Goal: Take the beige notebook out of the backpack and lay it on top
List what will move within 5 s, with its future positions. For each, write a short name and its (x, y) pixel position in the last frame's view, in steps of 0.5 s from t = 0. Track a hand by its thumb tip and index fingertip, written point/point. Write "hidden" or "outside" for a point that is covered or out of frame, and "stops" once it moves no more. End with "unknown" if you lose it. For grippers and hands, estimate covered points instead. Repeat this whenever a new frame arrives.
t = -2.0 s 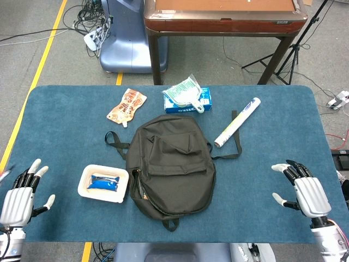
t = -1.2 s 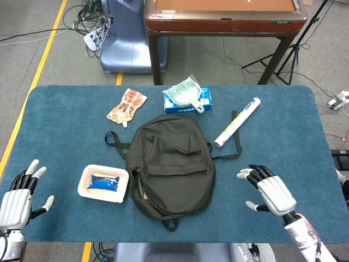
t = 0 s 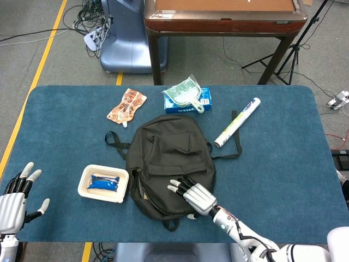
left robot hand: (48, 199)/(41, 170) (49, 199)/(41, 170) (48, 200)/(40, 171) (46, 200)/(39, 171) (46, 200)/(39, 172) (48, 201)/(40, 172) (48, 200)/(41, 171) (54, 195)/(50, 167) (77, 185)/(82, 162) (125, 197)/(135, 185) (140, 195)/(153, 185)
right robot hand: (188, 216)/(168, 187) (190, 210)/(171, 179) (189, 205)/(170, 178) (183, 203)/(168, 190) (183, 202)/(178, 198) (184, 206)/(181, 202) (184, 203)/(182, 199) (181, 191)/(179, 186) (173, 162)/(173, 155) (174, 146)/(174, 139) (175, 139)/(176, 131)

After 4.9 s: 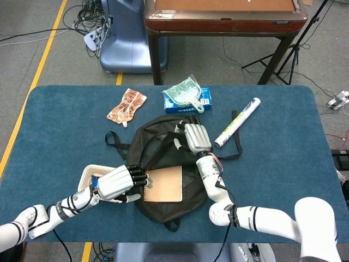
beige spiral notebook: (163, 181) (163, 181) (163, 181) (163, 181) (163, 181) (163, 181) (167, 179) (172, 176) (174, 180) (171, 192) (138, 176)
left robot hand: (140, 196)/(152, 186) (139, 189)/(158, 179) (144, 188)/(165, 178) (143, 189)/(161, 179) (144, 188)/(164, 177) (146, 188)/(168, 176) (152, 187)/(172, 172) (156, 185)/(168, 174) (162, 188)/(167, 180) (155, 191)/(161, 186) (123, 174)/(127, 166)
right robot hand: (175, 139)/(176, 132) (176, 137)/(177, 129) (178, 137)/(179, 130) (180, 137)/(181, 130) (181, 138)/(182, 130) (182, 138)/(184, 130) (183, 137)/(184, 130) (184, 136)/(185, 129) (184, 136)/(186, 129) (184, 140)/(185, 133) (180, 155)/(176, 148)

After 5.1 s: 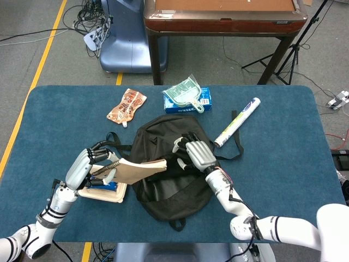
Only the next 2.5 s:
beige spiral notebook: (130, 171) (120, 152) (140, 136) (146, 142) (149, 157) (149, 157)
left robot hand: (115, 170)/(118, 161) (105, 150)/(109, 142) (131, 135)/(134, 127) (146, 150)/(151, 139) (139, 167)/(140, 145) (81, 166)/(79, 145)
right robot hand: (178, 159)/(173, 152) (189, 196)/(171, 163) (208, 191)/(196, 153) (214, 185)/(207, 146) (228, 177)/(225, 139) (264, 176)/(266, 139)

